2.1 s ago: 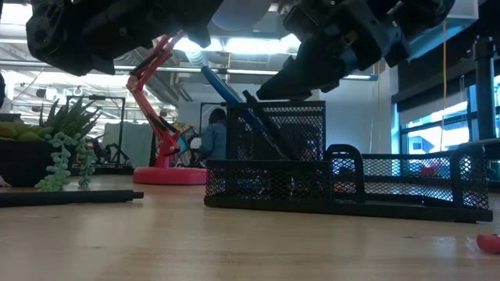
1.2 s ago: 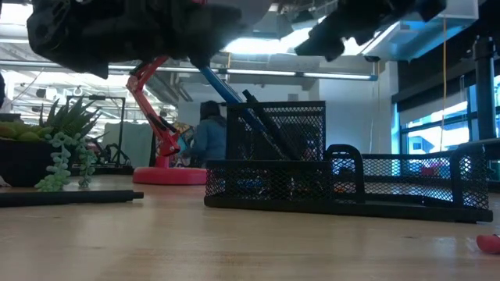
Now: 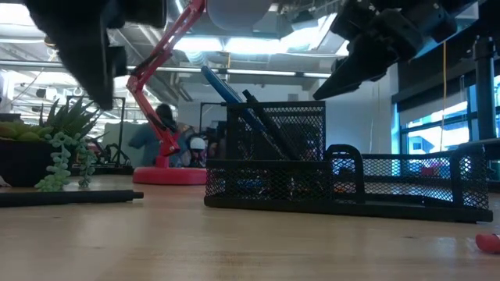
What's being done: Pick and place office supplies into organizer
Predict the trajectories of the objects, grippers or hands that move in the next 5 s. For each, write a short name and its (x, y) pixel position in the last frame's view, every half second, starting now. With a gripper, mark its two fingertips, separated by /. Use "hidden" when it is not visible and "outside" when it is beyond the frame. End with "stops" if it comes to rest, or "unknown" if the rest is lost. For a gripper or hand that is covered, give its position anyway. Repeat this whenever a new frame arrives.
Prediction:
black pen: (69, 197) (69, 197) (69, 197) (68, 197) (63, 178) (54, 132) (78, 93) (151, 62) (225, 32) (269, 14) (269, 14)
black pen: (280, 142) (282, 140) (287, 137) (290, 135) (289, 136) (285, 139) stops
blue-handled scissors: (256, 127) (258, 127) (264, 127) (267, 127) (265, 127) (261, 128) stops
robot's left gripper: (109, 111)/(100, 96) (23, 192)/(11, 191) outside outside (12, 216)/(9, 218) (2, 156)/outside outside outside outside outside outside
robot's right gripper: (322, 90)/(314, 97) (321, 89)/(313, 97) (320, 88)/(312, 96) (320, 88)/(312, 96) (320, 89)/(312, 95) (319, 88)/(311, 95) (319, 88)/(311, 95) (311, 69)/(303, 79) outside outside outside

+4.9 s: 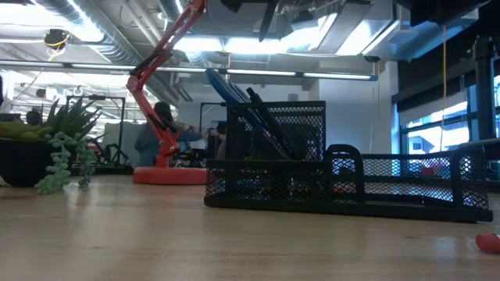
black pen: (269, 14) (269, 14) (276, 15) (283, 15) (288, 42) (287, 96) (288, 128) (282, 140) stops
robot's left gripper: outside outside outside (245, 30)/(238, 20) (157, 47)/(149, 38) stops
robot's right gripper: outside outside outside outside outside (262, 45)/(260, 49) (261, 96)/(259, 99) (263, 99)/(259, 104) (275, 67)/(264, 81) (337, 64)/(319, 71) (343, 139)/(334, 137)

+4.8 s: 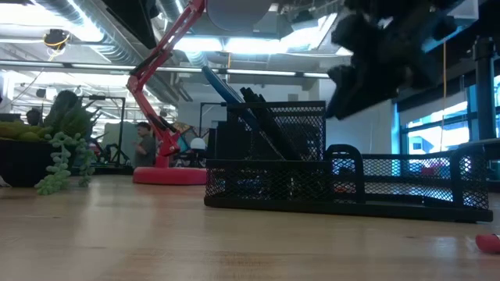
orange pencil: (348, 188) (348, 188) (348, 188) (348, 188) (348, 188) (348, 188) (353, 188) (355, 188) (355, 188) (359, 189) (362, 189)
robot's right gripper: (336, 119)/(326, 118) (348, 162)/(340, 160) (349, 186)/(341, 183) (356, 196)/(347, 194) (360, 201)/(353, 199) (361, 201)/(358, 200) (370, 191)/(368, 191) (371, 186)/(371, 186) (378, 185)/(374, 185) (388, 197)/(379, 195) (385, 198)/(377, 196)

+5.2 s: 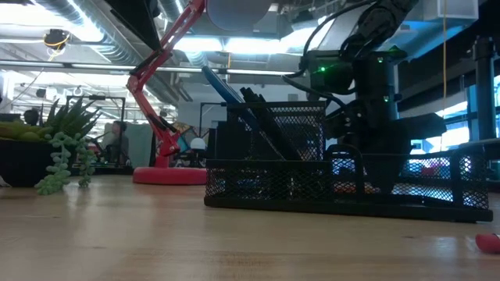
robot's right gripper: (384, 198)/(376, 196) (379, 196)/(371, 194) (376, 197)/(369, 194) (382, 202)/(379, 201) (381, 198)/(378, 197) (383, 190)/(382, 189) (379, 190)/(378, 190) (381, 196)/(378, 195) (387, 196)/(381, 194) (397, 202)/(394, 201) (389, 202)/(384, 201)

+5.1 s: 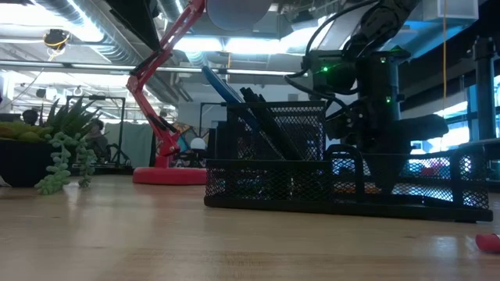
orange pencil: (370, 189) (370, 189) (367, 185) (372, 163) (371, 135) (379, 178) (379, 190) (375, 191) stops
robot's left gripper: (158, 48)/(153, 41) (158, 48)/(153, 41) (158, 48)/(153, 41) (158, 48)/(153, 41) (158, 48)/(154, 41) (166, 46)/(162, 39) (165, 46)/(162, 40) (166, 46)/(161, 40) (165, 58)/(161, 54) (165, 64)/(160, 60) (165, 64)/(160, 60)
robot's right gripper: (390, 202)/(385, 201) (389, 200)/(387, 199) (381, 185)/(380, 184) (392, 170)/(391, 170) (389, 120)/(388, 120) (389, 99)/(388, 99) (405, 116)/(405, 116) (403, 147)/(400, 156) (396, 155)/(393, 159) (395, 155)/(392, 159) (392, 152)/(387, 156)

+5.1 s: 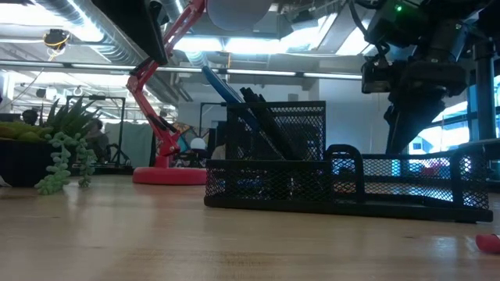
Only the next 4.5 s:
black pen: (279, 142) (279, 142) (279, 142) (279, 142) (279, 142) (279, 142) (279, 142) (269, 142) (234, 141) (203, 140)
black pen: (276, 140) (276, 140) (276, 140) (276, 140) (276, 140) (276, 140) (276, 140) (266, 140) (231, 139) (200, 139)
blue-handled scissors: (256, 127) (256, 127) (256, 127) (256, 127) (256, 127) (256, 127) (256, 127) (247, 127) (212, 126) (180, 125)
orange pencil: (373, 191) (373, 191) (373, 191) (373, 191) (373, 191) (373, 191) (373, 191) (373, 191) hidden (350, 194)
black mesh desk organizer: (341, 169) (341, 169) (341, 169) (341, 169) (341, 169) (341, 169) (341, 169) (327, 168) (278, 167) (234, 165)
robot's right gripper: (392, 152)/(387, 156) (397, 153)/(388, 158) (419, 173)/(411, 177) (430, 175)/(418, 180) (458, 181)/(442, 186) (438, 176)/(423, 179) (445, 202)/(428, 201) (431, 190)/(415, 191) (371, 174)/(360, 176) (327, 176)/(320, 178)

